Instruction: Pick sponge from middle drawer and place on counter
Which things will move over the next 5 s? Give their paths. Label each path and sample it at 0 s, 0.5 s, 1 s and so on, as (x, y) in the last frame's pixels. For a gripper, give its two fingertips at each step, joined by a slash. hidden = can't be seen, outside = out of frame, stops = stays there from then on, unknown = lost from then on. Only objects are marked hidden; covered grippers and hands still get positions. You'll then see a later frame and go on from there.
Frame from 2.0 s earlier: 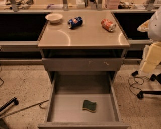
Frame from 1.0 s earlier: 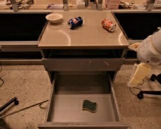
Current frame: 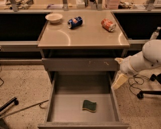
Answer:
robot gripper: (115, 59)/(113, 88) (110, 70)/(107, 97) (106, 80)/(101, 105) (105, 85)/(100, 108) (104, 87)/(99, 109) (102, 92)/(96, 112) (99, 97)/(94, 116) (97, 97)/(91, 118) (95, 97)/(88, 119) (94, 97)/(86, 119) (94, 96)/(86, 117)

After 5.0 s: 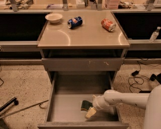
green and yellow sponge: (88, 107) (88, 107) (88, 107) (88, 107) (88, 106) (88, 106) (89, 104) (91, 98) (91, 94) (90, 90) (90, 87)
robot gripper: (94, 96)/(86, 117) (93, 96)/(86, 118) (93, 98)/(86, 119) (93, 98)/(86, 119) (92, 99)/(86, 115) (91, 100)/(86, 111) (91, 100)/(87, 109) (92, 94)/(90, 104) (92, 89)/(91, 100) (91, 85)/(90, 96) (90, 81)/(90, 93)

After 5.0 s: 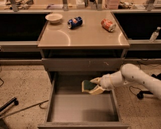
green and yellow sponge: (90, 87) (89, 67) (88, 61) (86, 51) (83, 36) (83, 24) (85, 20) (84, 26) (85, 33) stops
robot gripper: (90, 81)/(90, 93) (89, 61)/(89, 74) (89, 54)/(88, 68) (86, 44)/(85, 58) (83, 28)/(83, 43) (84, 17)/(83, 31) (86, 14)/(85, 27) (87, 21)/(85, 32) (88, 27)/(85, 38) stops

